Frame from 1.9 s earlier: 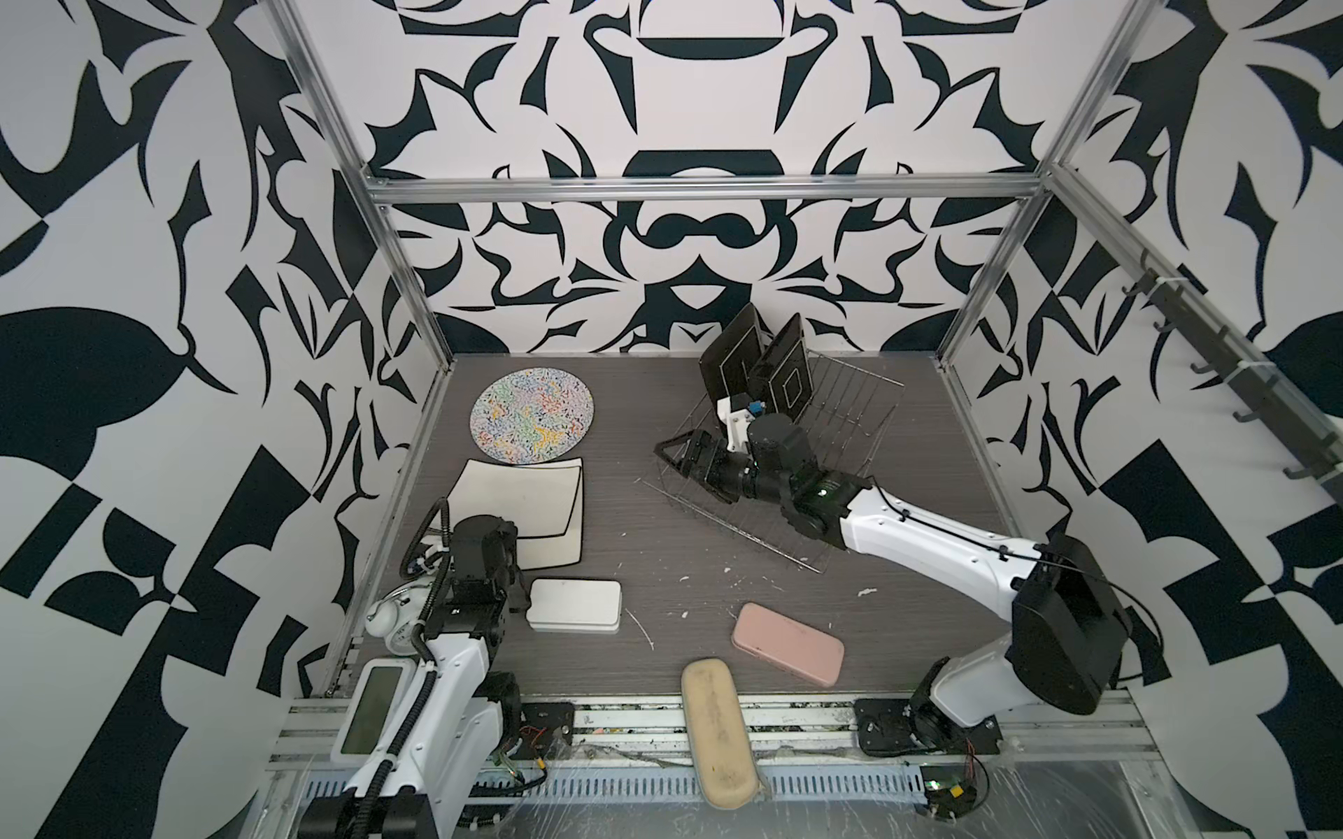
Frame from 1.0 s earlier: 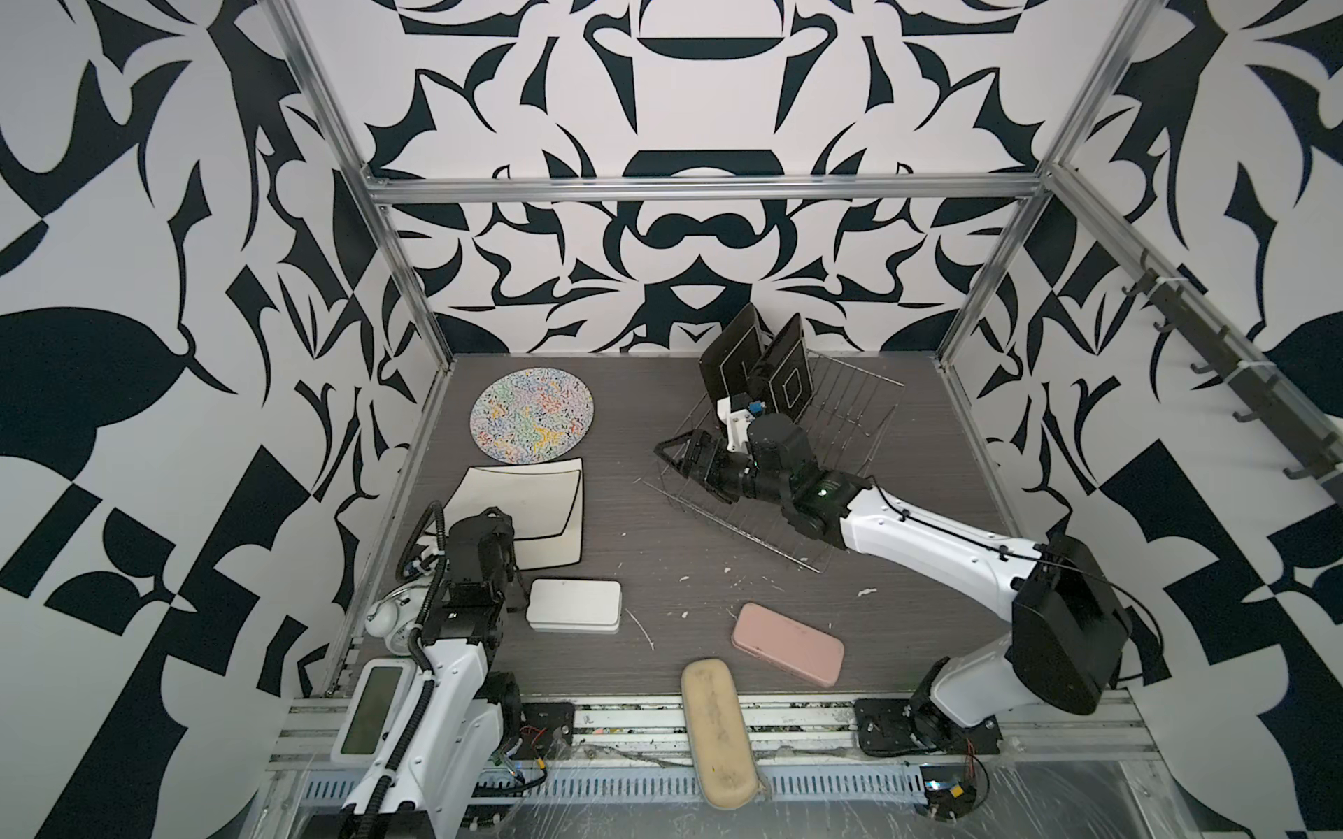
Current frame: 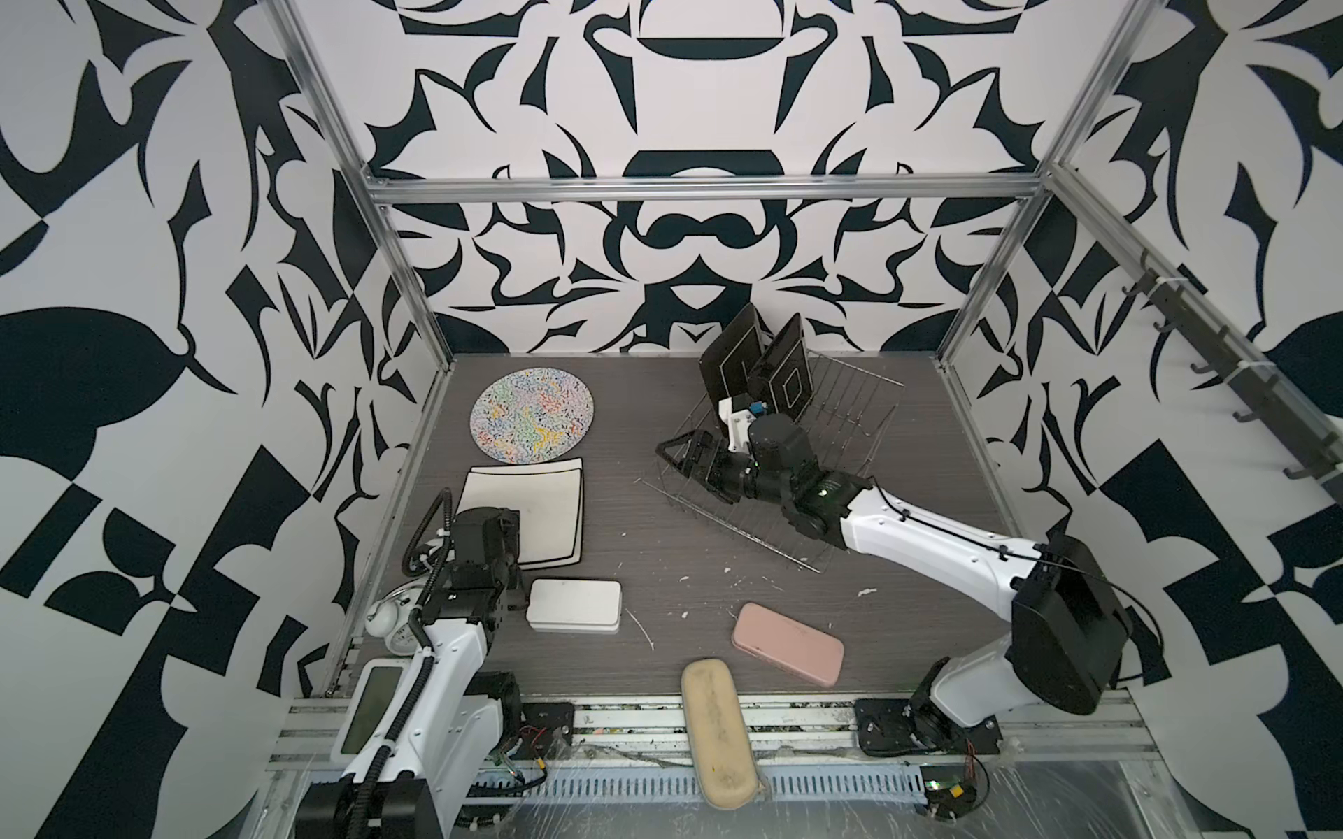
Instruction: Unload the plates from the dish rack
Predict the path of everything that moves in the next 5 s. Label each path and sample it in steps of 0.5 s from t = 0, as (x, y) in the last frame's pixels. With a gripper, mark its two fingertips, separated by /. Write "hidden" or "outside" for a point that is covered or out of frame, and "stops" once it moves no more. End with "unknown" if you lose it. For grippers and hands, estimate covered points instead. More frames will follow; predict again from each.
robot's left gripper: (506, 554)/(505, 509) (507, 559)/(508, 507) (511, 569)/(515, 514) (512, 564)/(517, 509) (511, 574)/(517, 518) (507, 566)/(513, 510) (500, 556)/(512, 499) (494, 526)/(522, 475) (532, 469)/(573, 436) (548, 461)/(588, 432) (553, 461)/(591, 432)
robot's right gripper: (658, 449)/(689, 470) (660, 450)/(690, 471) (660, 450)/(690, 471) (661, 449)/(691, 470) (662, 449)/(692, 470) (662, 448)/(692, 469) (669, 443)/(699, 463) (704, 433)/(747, 445) (744, 423)/(801, 420) (738, 391)/(794, 392) (746, 394)/(785, 394)

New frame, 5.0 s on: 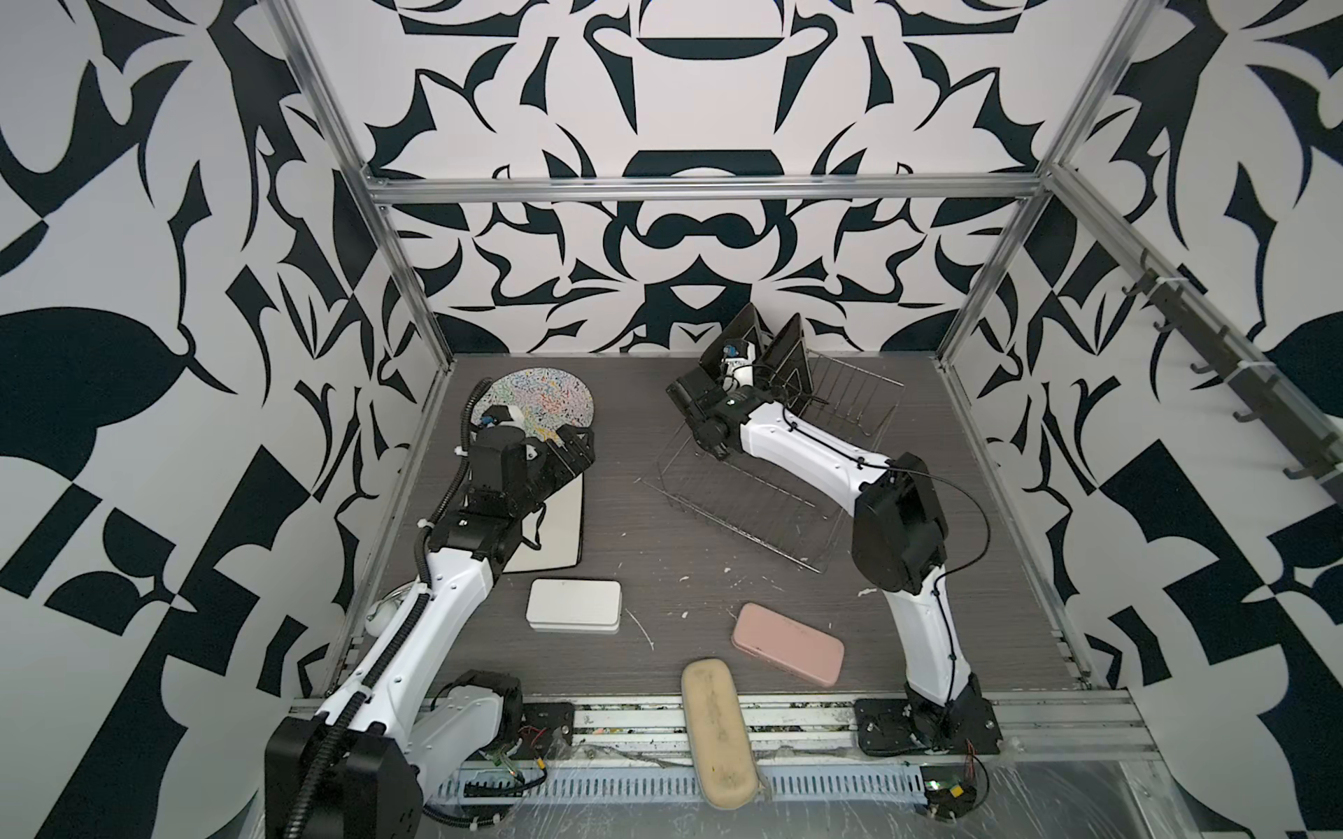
robot's right gripper: (746, 393)/(785, 393) (749, 377)/(781, 379) (758, 371)/(787, 373) (757, 373)/(783, 375) (759, 381)/(781, 383) (763, 382)/(777, 383) (772, 380)/(780, 382) (775, 381)/(782, 383) (773, 381)/(779, 382) (771, 380)/(777, 381) (772, 364)/(779, 365)

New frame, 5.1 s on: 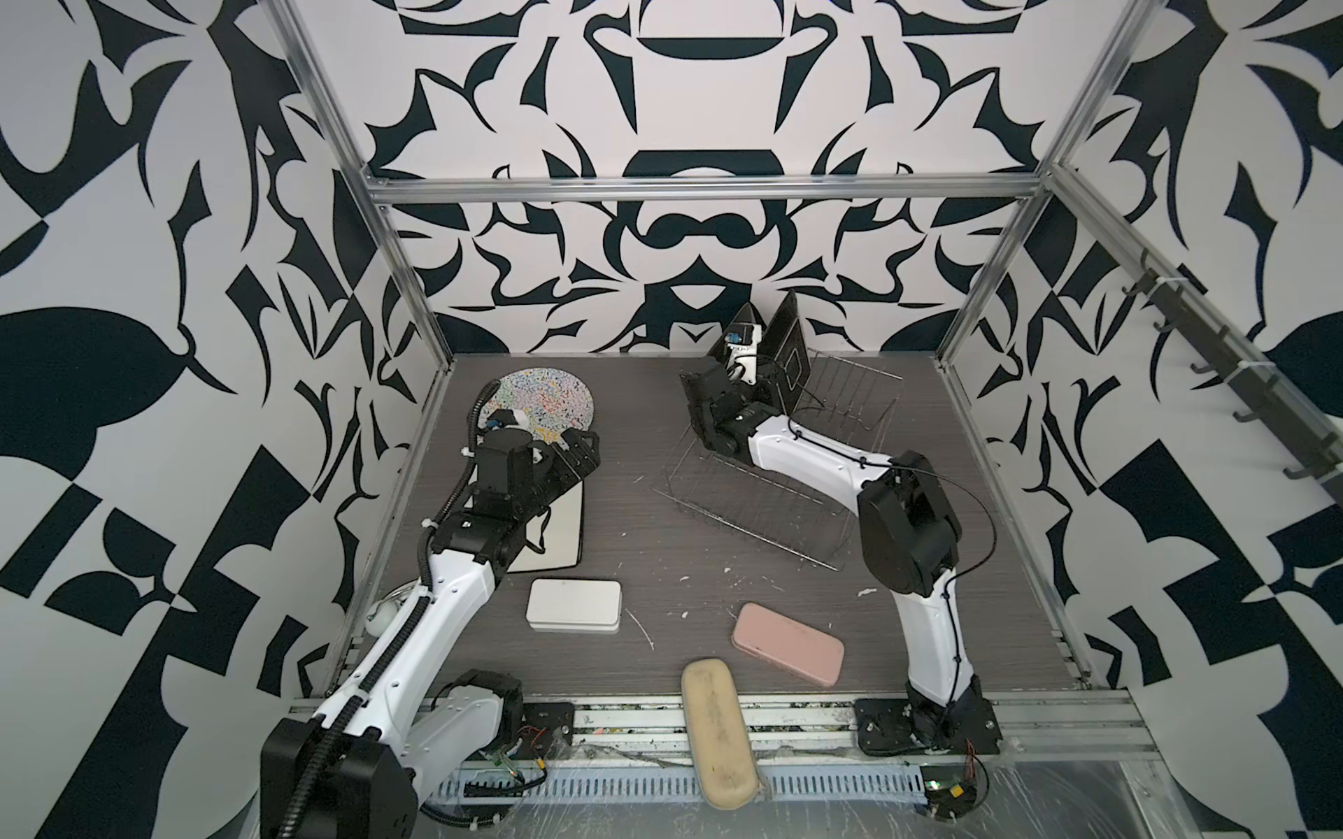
floral square plate: (781, 361) (777, 345) (775, 342) (806, 331) (831, 327) (770, 379) (731, 388) (705, 374) (693, 378) (682, 384) (680, 384)
robot's left gripper: (559, 467)/(598, 437) (558, 469)/(597, 438) (557, 468)/(596, 437) (559, 457)/(598, 427) (584, 435)/(616, 406) (601, 424)/(623, 391) (606, 423)/(624, 388) (614, 420)/(628, 384) (629, 413)/(637, 385) (643, 408)/(647, 395) (644, 401)/(646, 397)
robot's right gripper: (772, 362)/(779, 363) (763, 342)/(770, 343) (759, 338)/(766, 339) (824, 299)/(835, 300) (866, 329)/(876, 330) (801, 374)/(807, 376) (767, 384)/(772, 387) (748, 372)/(750, 377) (734, 379)/(735, 383) stops

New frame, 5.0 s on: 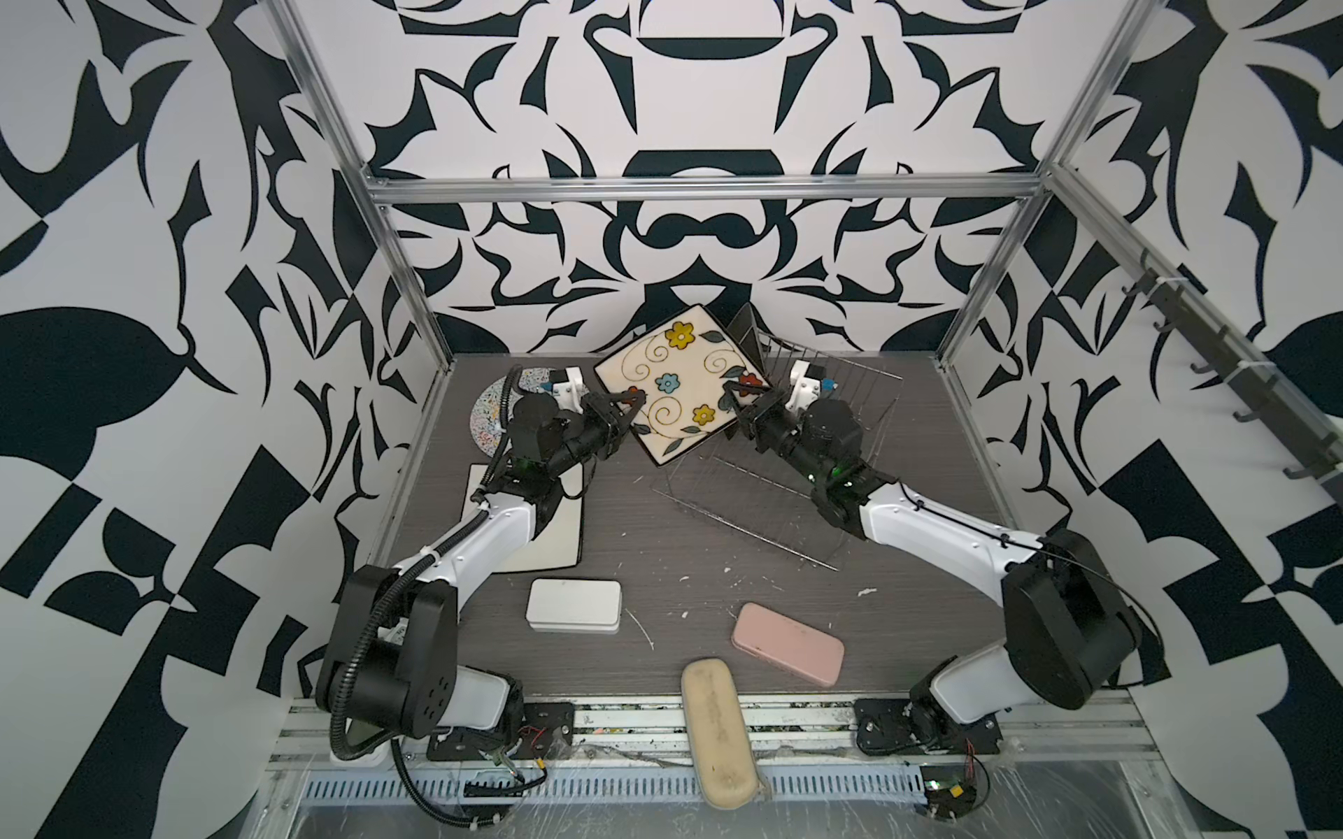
floral square plate: (680, 384) (678, 390) (664, 388) (624, 405) (580, 424) (536, 455) (519, 476) (515, 492) (516, 504) stops
robot's left gripper: (644, 401)/(646, 397) (641, 406)/(642, 402) (625, 399)/(626, 394) (588, 421)/(588, 416) (548, 449)/(549, 444) (511, 487)/(511, 481) (498, 507)/(498, 501) (493, 522)/(493, 516) (493, 531)/(493, 525) stops
robot's right gripper: (726, 384)/(727, 388) (726, 374)/(730, 393) (743, 355)/(746, 381) (759, 339)/(758, 363) stops

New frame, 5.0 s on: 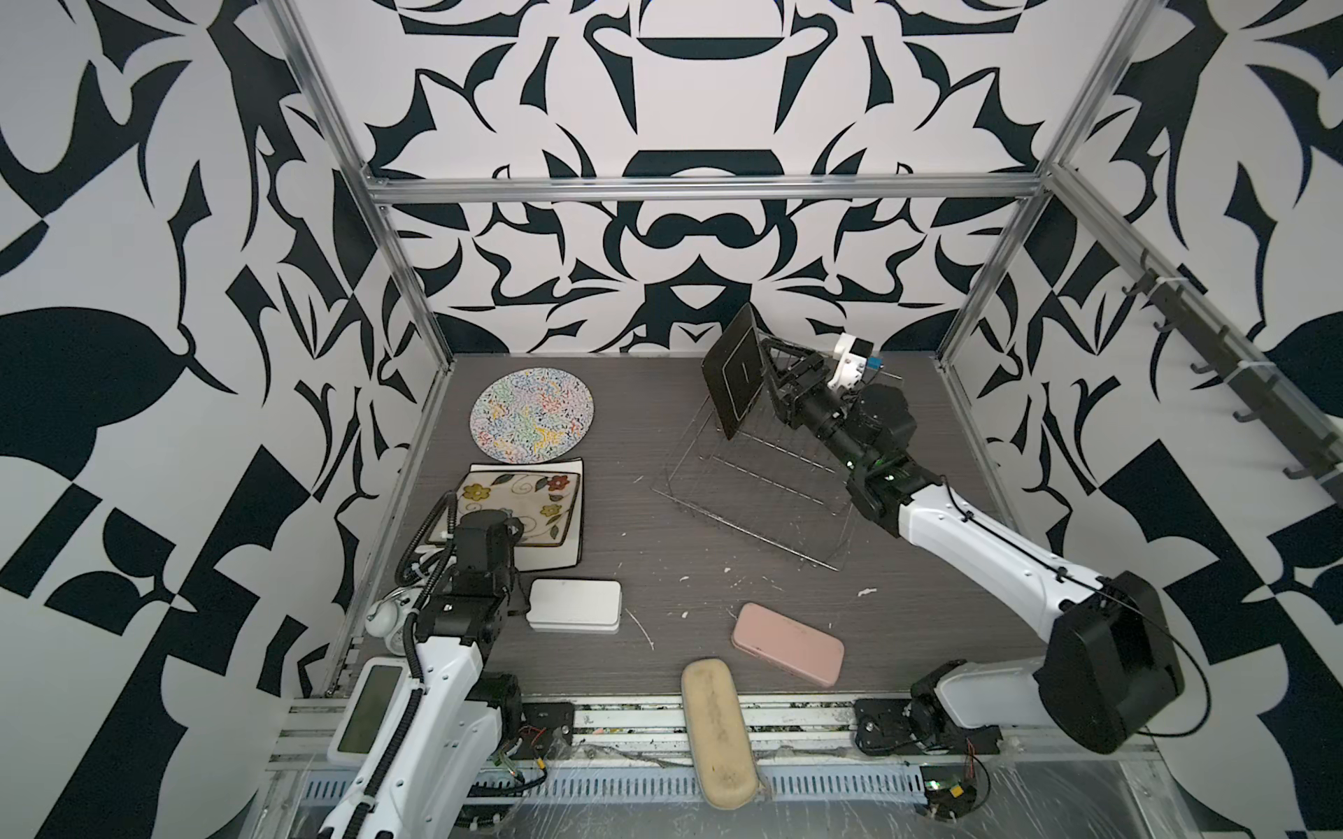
robot's left gripper: (492, 536)/(492, 530) (492, 538)/(492, 530) (493, 545)/(491, 524) (496, 556)/(493, 519) (499, 566)/(496, 519) (502, 569)/(499, 515) (505, 572)/(505, 515) (509, 572)/(510, 514) stops

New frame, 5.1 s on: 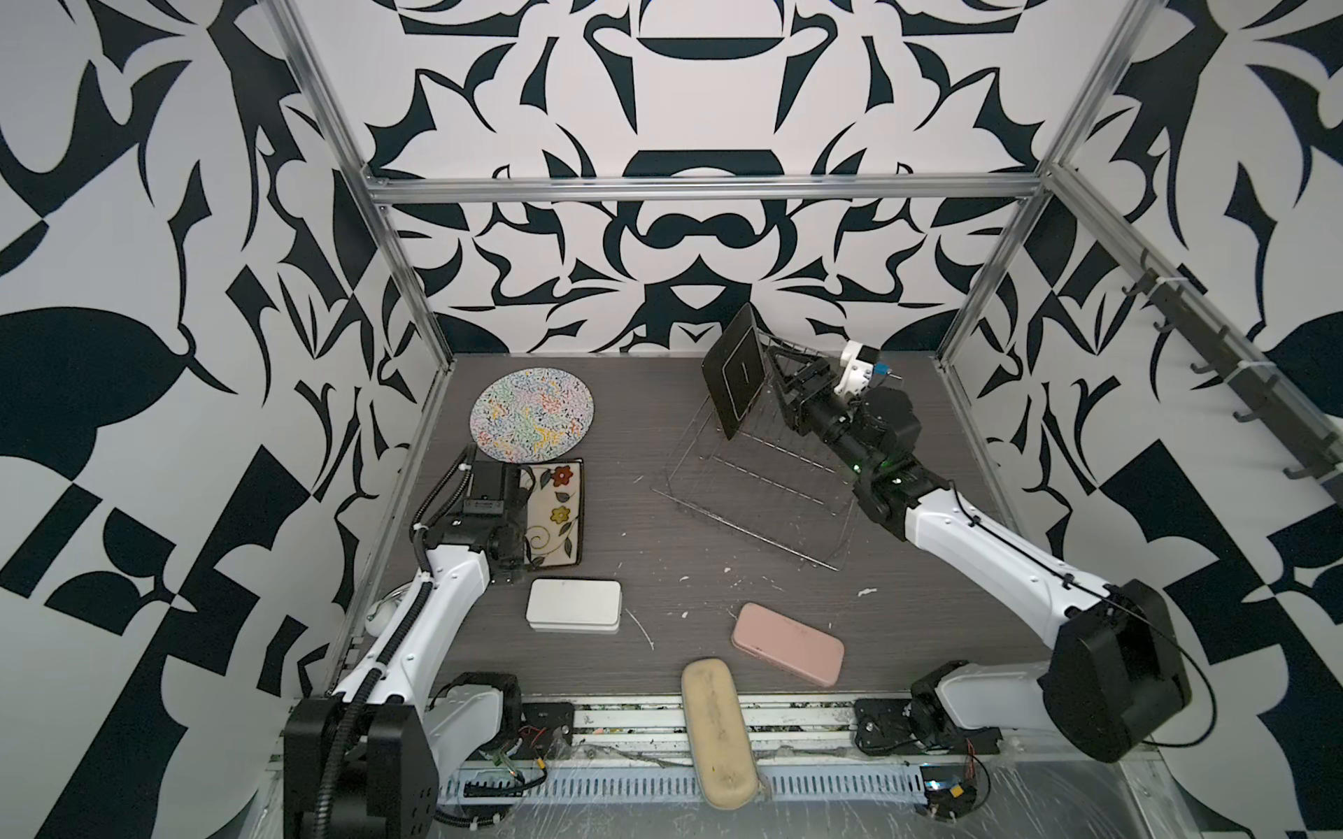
robot's left gripper: (511, 563)/(512, 504) (508, 528)/(520, 471) (516, 496)/(532, 444) (522, 494)/(538, 443) stops
robot's right gripper: (772, 349)/(775, 375) (771, 361)/(786, 384) (734, 377)/(775, 386) (691, 390)/(736, 384) (683, 382)/(720, 376) (685, 366)/(719, 364) (688, 367)/(715, 365) (706, 364)/(734, 365) (725, 367)/(749, 372) (729, 370)/(743, 372) (727, 359)/(738, 362)

